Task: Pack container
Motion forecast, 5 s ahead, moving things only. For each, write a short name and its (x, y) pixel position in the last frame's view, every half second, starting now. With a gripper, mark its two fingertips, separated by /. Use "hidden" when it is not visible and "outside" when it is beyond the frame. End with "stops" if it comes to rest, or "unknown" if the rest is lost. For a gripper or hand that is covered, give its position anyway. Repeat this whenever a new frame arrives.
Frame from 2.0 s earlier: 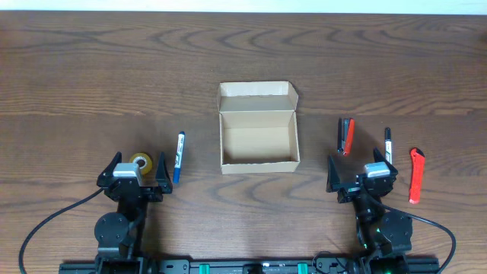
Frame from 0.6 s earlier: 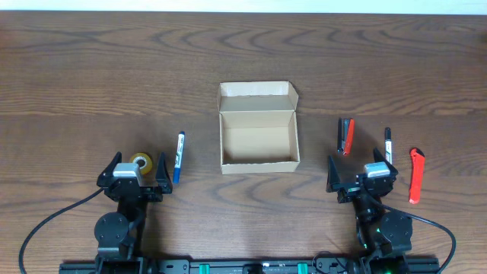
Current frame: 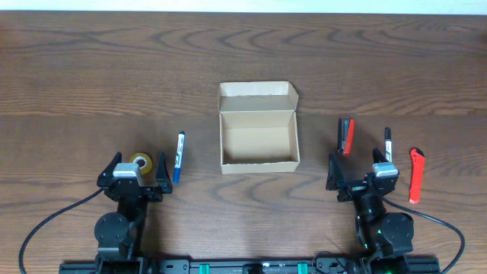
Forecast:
red and black stapler: (345, 136) (345, 136) (345, 136) (345, 136) (345, 136) (345, 136) (345, 136) (343, 136) (341, 119) hidden hidden
robot's right gripper: (332, 154)/(371, 150) (353, 138)/(397, 136) (360, 97)/(401, 105) (345, 104)/(381, 112) (332, 129)/(365, 136) (332, 127)/(365, 136) (329, 132)/(359, 140) (343, 133)/(344, 134) (340, 119)/(341, 119) (286, 127)/(287, 126) (259, 133)/(259, 132)

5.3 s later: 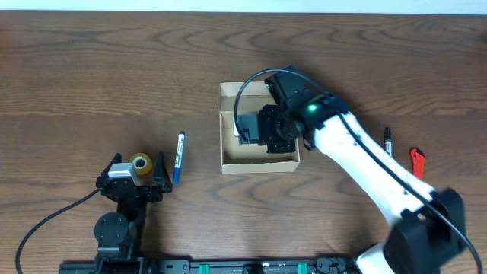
robot's right gripper: (259, 138)/(259, 137) (262, 151)/(262, 150) (262, 158)/(261, 148) (260, 124)/(270, 94) (398, 84)/(439, 99) (376, 129)/(408, 143) (370, 139)/(402, 149) (368, 145)/(398, 154) (368, 149)/(395, 157) (373, 151)/(389, 155) (381, 153)/(381, 153)

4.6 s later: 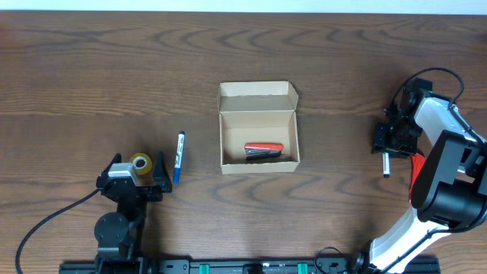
black-capped white marker: (386, 152) (380, 148) (359, 129) (302, 110) (267, 128) hidden hidden (259, 134) (261, 139) stops
robot's right gripper: (374, 151)/(387, 155) (381, 153)/(381, 153) (363, 112)/(363, 112) (285, 116)/(285, 116) (265, 134)/(265, 134) (267, 141)/(267, 141) (263, 148)/(262, 136) (259, 113)/(265, 93) (420, 78)/(459, 87) (432, 140)/(463, 159) (414, 153)/(442, 170)

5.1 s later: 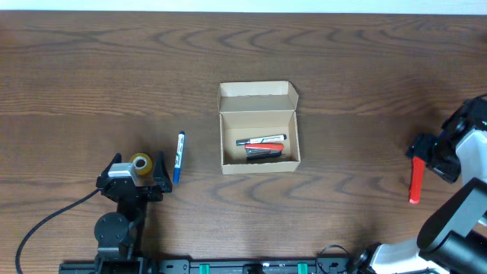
red utility knife: (416, 175) (416, 175) (412, 173) (409, 169) (406, 163) (392, 121) (322, 104) (277, 113) (269, 125) (256, 138) (255, 142)
robot's right gripper: (412, 155)/(439, 172) (401, 165)/(427, 180) (408, 168)/(416, 173) (413, 169)/(413, 170) (409, 166)/(409, 167) (397, 95)/(398, 95) (298, 91)/(299, 91) (267, 114)/(267, 113) (263, 126)/(263, 126) (249, 139)/(249, 138) (249, 144)/(249, 142)

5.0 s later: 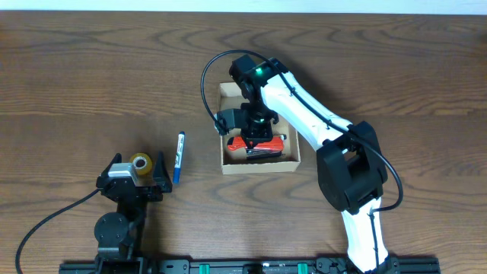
robot's left gripper: (122, 155)/(160, 154) (122, 155)/(160, 154) (120, 179)/(155, 169) (106, 165)/(147, 152) (119, 135)/(160, 130) (148, 132)/(183, 132) (171, 152)/(204, 156) (172, 155)/(204, 159) (166, 159)/(199, 161) (179, 160)/(186, 160) (187, 158)/(189, 158)
robot's right gripper: (249, 144)/(249, 142) (254, 141)/(253, 137) (246, 101)/(248, 91) (369, 25)/(416, 17) (440, 41)/outside (446, 52)/outside (437, 62)/(480, 75) stops

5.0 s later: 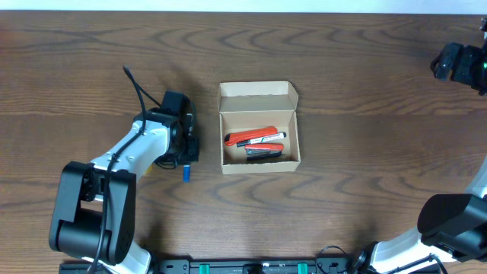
blue-capped white marker: (187, 156) (219, 105) hidden hidden (259, 141) (262, 149) (254, 144) (249, 153) stops
robot's left gripper: (187, 158)/(189, 158) (220, 109)/(221, 110) (255, 134)/(256, 135) (261, 129)/(262, 130) (253, 141)/(253, 142) (249, 136)/(253, 154) (232, 95)/(248, 130) (114, 77)/(157, 88) (119, 131)/(157, 127) (133, 158)/(168, 152) (136, 162)/(170, 156)
robot's right gripper: (435, 64)/(479, 77) (444, 63)/outside outside outside outside outside outside outside stops

